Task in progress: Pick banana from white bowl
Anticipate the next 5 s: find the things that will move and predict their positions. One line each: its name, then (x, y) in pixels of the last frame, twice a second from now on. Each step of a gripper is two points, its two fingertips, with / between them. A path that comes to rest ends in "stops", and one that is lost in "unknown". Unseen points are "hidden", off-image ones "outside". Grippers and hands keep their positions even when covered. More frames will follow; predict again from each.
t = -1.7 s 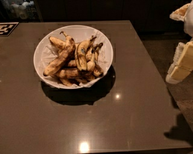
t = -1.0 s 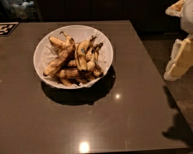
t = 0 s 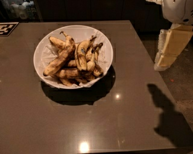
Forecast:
robot gripper: (146, 0)/(157, 69) (131, 0)/(145, 65) (115, 0)/(133, 62) (104, 0)/(123, 58) (92, 0)/(113, 55) (78, 8)/(102, 57) (78, 20)/(99, 60) (84, 31)/(97, 55) (90, 38)/(96, 48) (93, 40)/(96, 44) (91, 40)/(93, 43)

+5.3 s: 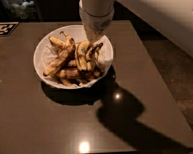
banana with blue sticker: (83, 54) (83, 54) (83, 54) (83, 54) (83, 54) (83, 54) (83, 54) (82, 54) (80, 55) (79, 56) (77, 57)
robot gripper: (90, 40)/(92, 43) (86, 40)/(90, 45) (84, 38)/(91, 47) (82, 37)/(92, 48) (82, 38)/(91, 50) (81, 39)/(90, 50) (80, 41)/(90, 51) (77, 41)/(88, 52) (78, 44)/(87, 52) (80, 43)/(87, 51) (84, 39)/(91, 48)

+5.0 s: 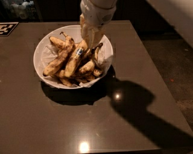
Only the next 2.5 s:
banana with blue sticker: (77, 57) (78, 50) (85, 47) (93, 53) (101, 59) (106, 63)
robot gripper: (84, 39)/(91, 48) (88, 32)/(94, 41) (93, 25)/(98, 37) (104, 31)/(107, 44) (114, 37)/(116, 52) (121, 42)/(121, 57)

